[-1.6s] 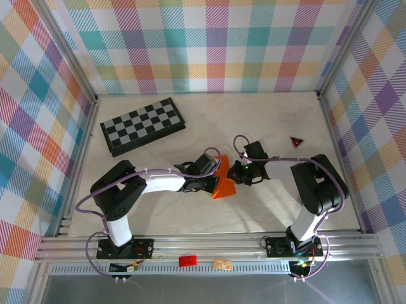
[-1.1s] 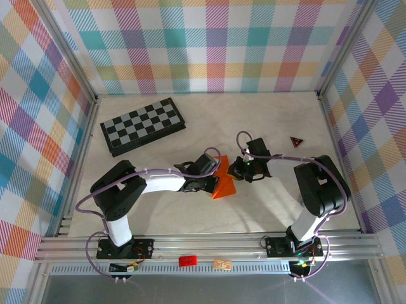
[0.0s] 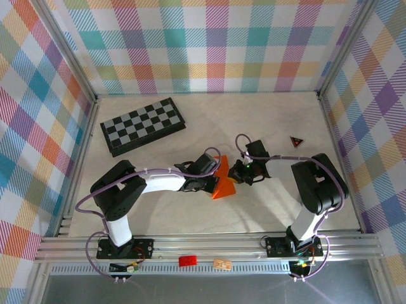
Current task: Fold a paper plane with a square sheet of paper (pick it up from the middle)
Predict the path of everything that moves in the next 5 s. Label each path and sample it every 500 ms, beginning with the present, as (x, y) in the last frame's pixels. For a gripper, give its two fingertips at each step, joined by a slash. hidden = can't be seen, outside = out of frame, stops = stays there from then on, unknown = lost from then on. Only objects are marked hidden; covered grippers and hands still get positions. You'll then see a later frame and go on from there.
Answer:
robot's left gripper: (213, 183)/(214, 184) (213, 184)/(213, 184) (213, 183)/(213, 184) (207, 178)/(215, 181) (217, 180)/(219, 181) (220, 189)/(220, 189) (219, 192)/(219, 192) (215, 196)/(217, 196) (211, 197)/(212, 197) (219, 190)/(220, 190) (217, 195)/(217, 195)
robot's right gripper: (229, 177)/(229, 178) (222, 176)/(223, 176) (222, 183)/(222, 183) stops

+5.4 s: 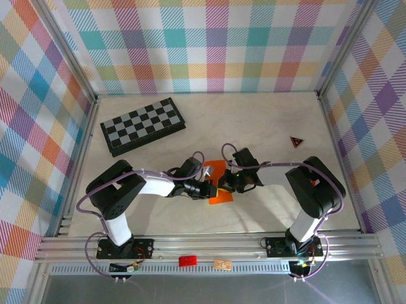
robot's left gripper: (217, 195)/(217, 195) (216, 195)/(217, 195) (216, 196)/(216, 196) (217, 194)/(217, 194) (221, 192)/(221, 192) (211, 200)/(211, 200) (208, 195)/(208, 195) (214, 192)/(214, 192) stops
robot's right gripper: (219, 188)/(219, 188) (228, 179)/(228, 179) (224, 179)/(224, 179) (224, 184)/(224, 184) (224, 183)/(224, 183) (223, 183)/(224, 183) (223, 183)/(223, 183) (223, 183)/(223, 183) (221, 181)/(221, 182) (224, 182)/(224, 183) (230, 176)/(230, 177)

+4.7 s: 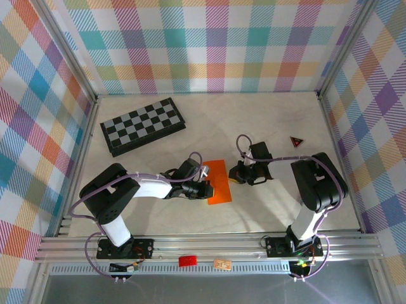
orange sheet of paper: (216, 182) (216, 181) (216, 181) (216, 181) (217, 181) (217, 181) (216, 180) (216, 181) (216, 181) (218, 179) (225, 172)
robot's left gripper: (213, 194)/(213, 194) (213, 192)/(213, 192) (213, 186)/(213, 186) (212, 187)/(212, 187) (212, 187)/(212, 187) (212, 187)/(212, 187) (212, 187)/(212, 187) (212, 187)/(212, 187) (212, 187)/(212, 187) (212, 187)/(212, 187) (204, 173)/(208, 173)
robot's right gripper: (229, 178)/(229, 178) (229, 175)/(231, 176) (229, 180)/(233, 182) (227, 187)/(233, 190) (225, 194)/(232, 197) (222, 196)/(229, 199) (216, 187)/(224, 190) (220, 178)/(225, 182) (222, 180)/(224, 181) (223, 180)/(224, 181) (229, 171)/(230, 171)

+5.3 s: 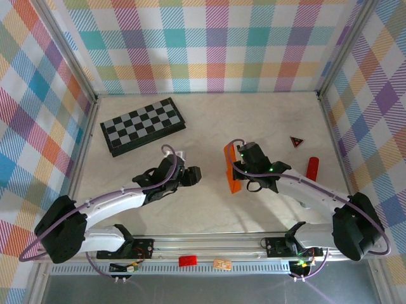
orange sheet of paper: (233, 168) (250, 171) (245, 174) (232, 176) (230, 175) stops
robot's left gripper: (185, 172)/(198, 171) (161, 174)/(182, 167) (155, 175)/(175, 168) (153, 176)/(173, 168) (181, 176)/(192, 172) (203, 179)/(211, 176) (208, 181)/(215, 178) (215, 184)/(221, 182) (216, 185)/(221, 183) (219, 182)/(223, 181) (220, 180)/(221, 180)
robot's right gripper: (236, 168)/(237, 168) (256, 164)/(258, 163) (244, 168)/(246, 167) (219, 173)/(227, 170) (236, 167)/(256, 169) (235, 173)/(238, 175) (235, 180)/(236, 181) stops

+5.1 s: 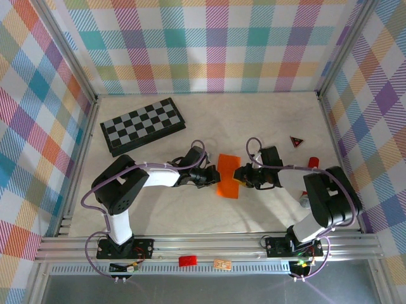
orange sheet of paper: (228, 176) (220, 177) (219, 177) (219, 177) (219, 178) (219, 178) (219, 178) (218, 178) (215, 179) (213, 180) (211, 184)
robot's left gripper: (220, 180)/(221, 180) (213, 180)/(213, 180) (213, 179)/(213, 179) (212, 181)/(213, 181) (212, 181)/(212, 181) (212, 181)/(212, 181) (212, 181)/(212, 181) (212, 181)/(212, 181) (200, 183)/(208, 179) (192, 173)/(199, 171) (201, 170)/(203, 169)
robot's right gripper: (233, 178)/(236, 180) (227, 176)/(234, 176) (214, 200)/(221, 190) (213, 198)/(220, 187) (215, 194)/(219, 189) (215, 195)/(217, 191) (215, 193)/(217, 191) (216, 192)/(216, 192) (214, 193)/(214, 193) (209, 190)/(209, 190) (208, 195)/(208, 195)

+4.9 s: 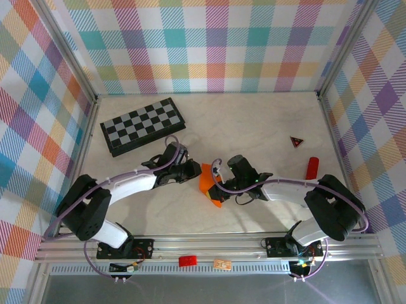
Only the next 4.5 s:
robot's left gripper: (197, 172)/(200, 170) (211, 170)/(212, 169) (210, 176)/(211, 176) stops
robot's right gripper: (208, 194)/(208, 194) (209, 198)/(209, 198) (209, 197)/(209, 197) (214, 193)/(215, 193) (216, 194)/(216, 194) stops

